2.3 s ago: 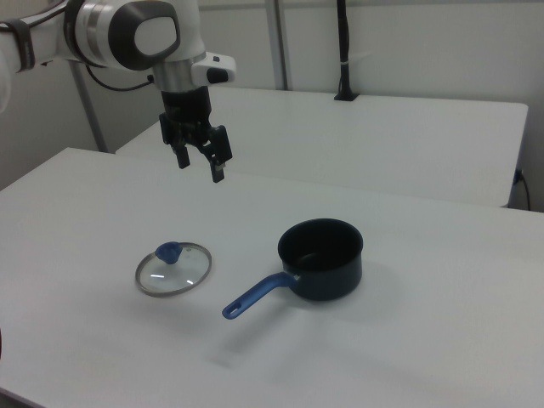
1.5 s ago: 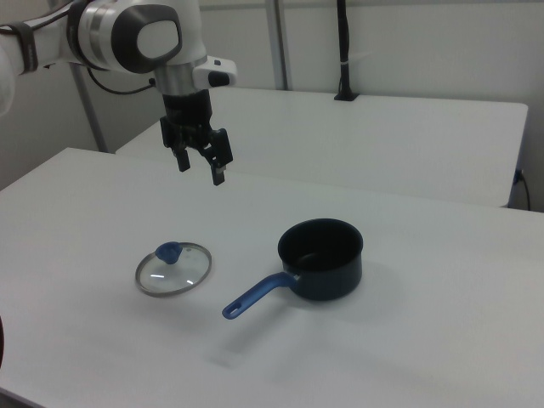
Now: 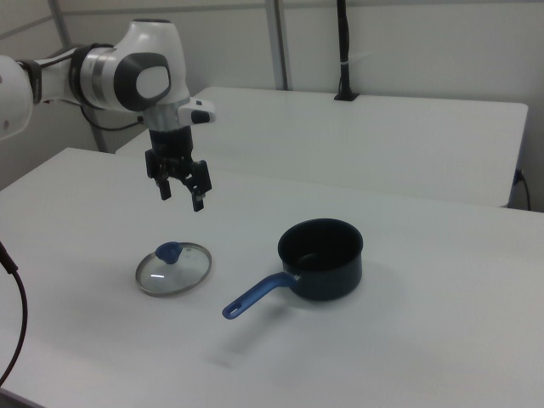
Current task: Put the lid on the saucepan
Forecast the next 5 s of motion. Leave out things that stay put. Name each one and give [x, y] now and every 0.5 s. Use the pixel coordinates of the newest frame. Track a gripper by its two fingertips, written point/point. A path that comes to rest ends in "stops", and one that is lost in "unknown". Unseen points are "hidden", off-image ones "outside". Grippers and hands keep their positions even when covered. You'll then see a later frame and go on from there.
glass lid with blue knob: [173, 268] [173, 268] [173, 268] [173, 268] [173, 268] [173, 268] [173, 268] [173, 268] [174, 267] [173, 258] [171, 238]
gripper: [199, 210]/[169, 199] [192, 229]/[166, 218] [185, 242]/[160, 230] [186, 250]/[161, 239] [186, 256]/[162, 245] [184, 257]/[159, 246] [183, 258]/[160, 249] [179, 259]/[162, 251] [179, 259]/[162, 251] [179, 251]/[163, 243] [176, 229]/[159, 221]

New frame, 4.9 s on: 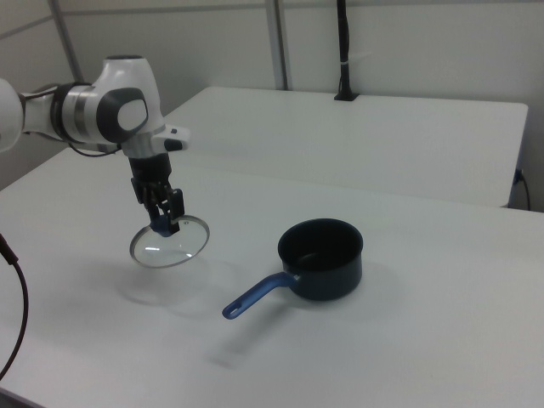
glass lid with blue knob: [169, 240] [189, 222] [214, 212] [251, 217] [285, 221] [307, 227] [319, 231] [318, 233] stops
gripper: [175, 232]/[158, 224] [194, 203]/[178, 194] [214, 204]/[199, 194] [264, 212]/[250, 201] [286, 211]/[272, 200] [304, 219]/[290, 207] [326, 227]/[313, 215] [330, 228]/[317, 216] [323, 230]/[311, 216] [319, 231]/[307, 216] [317, 232]/[307, 216]

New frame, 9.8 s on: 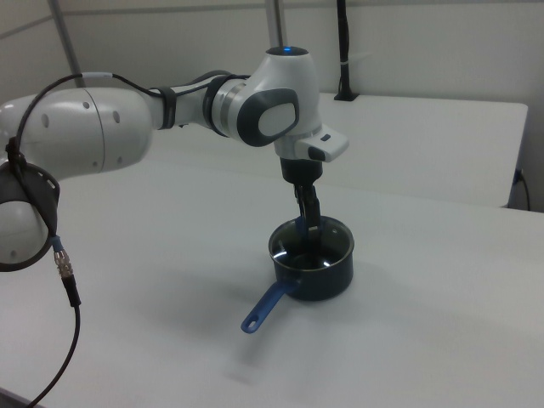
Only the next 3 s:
gripper: [314, 237]/[308, 221] [314, 237]/[307, 221] [315, 235]/[304, 212] [289, 191]/[266, 173] [241, 181]/[215, 166] [210, 182]/[179, 168] unknown

